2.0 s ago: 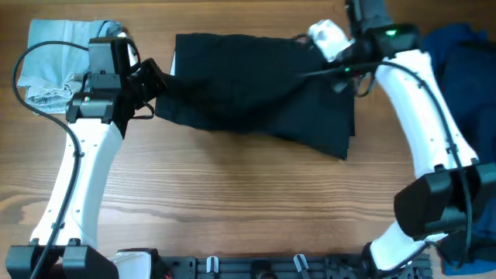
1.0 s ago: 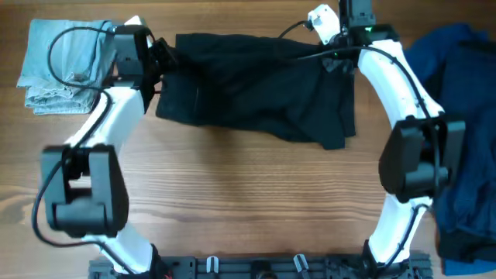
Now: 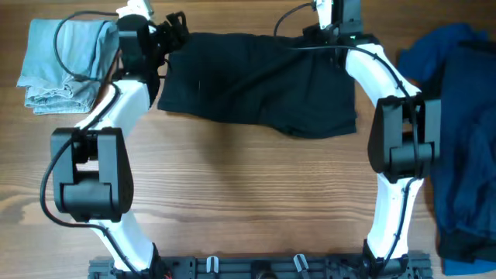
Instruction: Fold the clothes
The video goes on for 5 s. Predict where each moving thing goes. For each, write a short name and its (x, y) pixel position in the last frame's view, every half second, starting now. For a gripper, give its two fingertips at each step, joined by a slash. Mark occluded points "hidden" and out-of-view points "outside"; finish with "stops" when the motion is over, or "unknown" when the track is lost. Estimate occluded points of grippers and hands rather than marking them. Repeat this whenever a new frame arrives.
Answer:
robot's left gripper: (158, 25)/(184, 15) (175, 55)/(199, 48) (173, 55)/(199, 47) (168, 55)/(195, 47) (167, 67)/(195, 60) (167, 73)/(196, 65) (166, 73)/(196, 65) (166, 73)/(196, 65) (176, 55)/(177, 54) (151, 97)/(175, 80) (171, 97)/(171, 96)
robot's right gripper: (310, 32)/(338, 20) (345, 52)/(367, 49) (328, 61)/(346, 55) (338, 37)/(349, 34) (354, 60)/(370, 59) (340, 111)/(357, 112) (347, 117)/(355, 119) (359, 137)/(359, 137) (333, 88)/(334, 88) (272, 86)/(272, 86) (270, 101)/(270, 101)

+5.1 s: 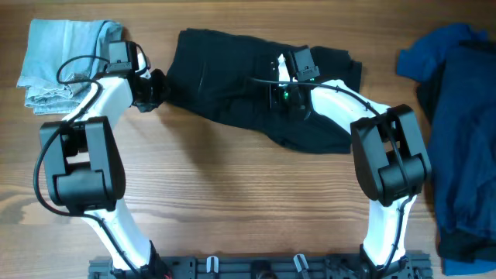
black shorts: (265, 89) (260, 91) (255, 95) (256, 99) (259, 101) (266, 112) (269, 112) (268, 112) (267, 112) (271, 112) (273, 113)
robot's left gripper: (171, 93)/(171, 93) (165, 82)/(165, 82) (157, 69)/(157, 69) (186, 74)/(186, 74) (196, 70)/(196, 70) (210, 79)/(210, 79) (220, 82)/(220, 82) (243, 94)/(243, 95) (260, 106)/(260, 106) (291, 106)/(291, 106) (302, 104)/(302, 104)
robot's right gripper: (269, 102)/(270, 102) (258, 88)/(258, 88) (230, 119)/(230, 119) (235, 77)/(235, 77) (224, 85)/(224, 85) (227, 84)/(227, 84) (271, 133)/(272, 133) (260, 160)/(260, 160) (309, 117)/(310, 117) (330, 130)/(330, 130) (329, 136)/(329, 136)

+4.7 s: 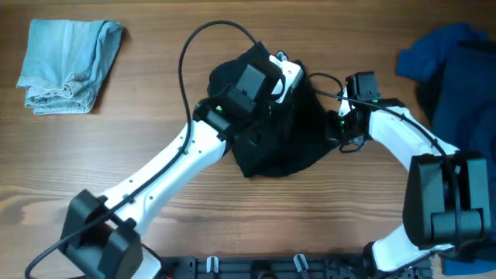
black shorts: (273, 112) (273, 114) (274, 115) (274, 116) (275, 116) (275, 117) (275, 117) (275, 117) (275, 117) (275, 117) (257, 115)
robot's left gripper: (295, 107)/(295, 107) (308, 108)/(308, 108) (311, 112)/(319, 118) (256, 54)/(289, 64) (245, 80)/(249, 80) (244, 82)/(251, 82) (194, 86)/(217, 79) (224, 139)/(256, 124) (232, 168)/(256, 152) (229, 161)/(245, 151) (230, 146)/(230, 146)
robot's right gripper: (329, 135)/(329, 135) (329, 136)/(329, 136) (329, 136)/(329, 136) (340, 91)/(349, 93) (321, 124)/(322, 124) (319, 135)/(319, 135) (339, 102)/(361, 105) (347, 98)/(383, 106) stops

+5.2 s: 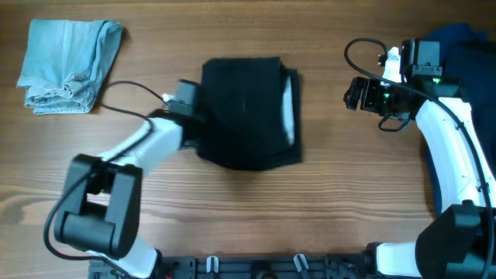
black shorts: (247, 113) (243, 111) (243, 111) (243, 111) (243, 111) (243, 111) (242, 111) (240, 111) (222, 85) (203, 76) (202, 76)
robot's left gripper: (204, 131)/(205, 131) (151, 99)/(184, 81) (206, 133)/(237, 112) (213, 152)/(239, 125) (213, 160)/(238, 135) (210, 164)/(235, 140) (207, 167)/(232, 143) (210, 152)/(216, 147) (179, 83)/(180, 82) (127, 37)/(139, 35) (154, 102)/(183, 79)

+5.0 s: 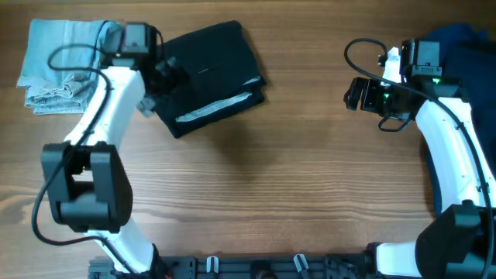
black shorts: (202, 76) (202, 76) (204, 72) (198, 56) (167, 41) (122, 42) (91, 45) (80, 52) stops
robot's left gripper: (157, 106)/(185, 82) (171, 141)/(190, 112) (181, 122)/(181, 121) (163, 59)/(164, 59) (106, 23)/(108, 23) (62, 21)/(64, 21) (4, 37)/(5, 37) (3, 67)/(19, 61) (4, 59)/(38, 40) (54, 28)/(91, 8) (54, 28)/(91, 8)

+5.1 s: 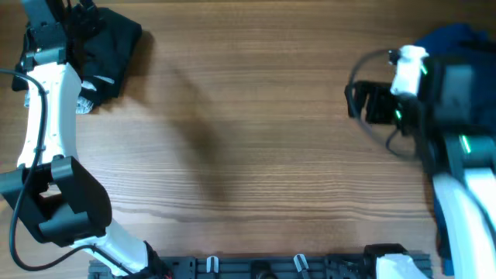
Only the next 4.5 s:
robot's left gripper: (54, 28)/(91, 8) (54, 28)/(91, 8) (54, 28)/(91, 8) (54, 28)/(91, 8) (54, 28)/(91, 8) (40, 38)/(83, 16) (76, 99)/(127, 86) (107, 155)/(149, 144) (119, 149)/(159, 144) (125, 156)/(163, 151)
robot's right gripper: (349, 89)/(391, 90) (368, 140)/(420, 127) (346, 142)/(390, 131) (338, 148)/(376, 140) stops

